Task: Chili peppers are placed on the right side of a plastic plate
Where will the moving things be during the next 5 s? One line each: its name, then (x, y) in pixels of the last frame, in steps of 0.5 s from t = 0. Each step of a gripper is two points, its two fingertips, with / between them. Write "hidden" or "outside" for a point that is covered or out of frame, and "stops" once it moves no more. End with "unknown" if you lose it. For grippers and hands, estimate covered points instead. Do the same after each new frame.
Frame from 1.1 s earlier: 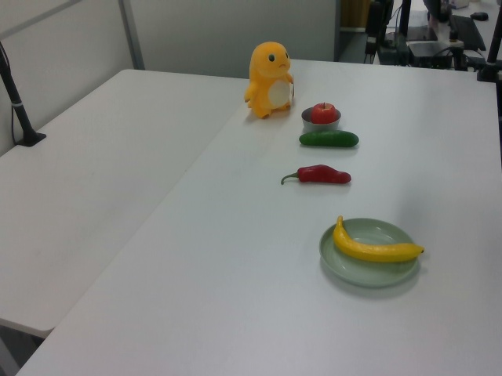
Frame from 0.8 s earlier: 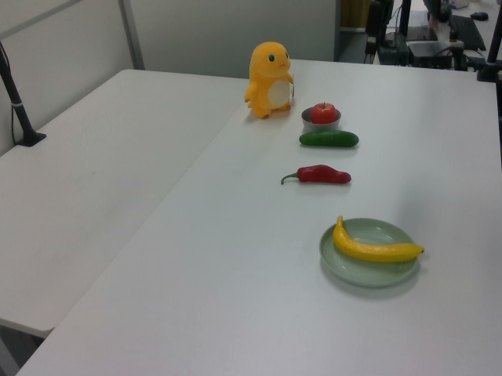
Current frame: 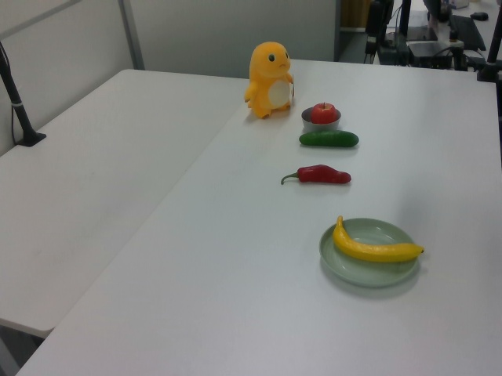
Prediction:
red chili pepper: (321, 175) (321, 175) (321, 175) (321, 175) (321, 175) (321, 175) (321, 175) (321, 173) (325, 159) (348, 135) (393, 133)
gripper: (380, 43)/(371, 54) (378, 40)/(377, 51) (362, 46)/(363, 59) (339, 78)/(338, 93) (331, 110)/(331, 126) (323, 135)/(322, 152) (318, 155)/(316, 174) (319, 166)/(319, 175) (318, 162)/(317, 170) (344, 125)/(343, 132) (396, 121)/(397, 128)

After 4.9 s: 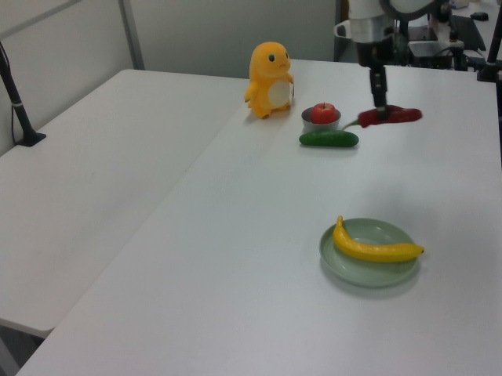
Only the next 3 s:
red chili pepper: (387, 117) (409, 170) (397, 216) (393, 219) stops
gripper: (382, 113)/(383, 119) (406, 162)/(407, 171) (394, 212)/(394, 222) (391, 208)/(389, 221) (378, 176)/(369, 199) (376, 93)/(361, 111) (387, 53)/(370, 65)

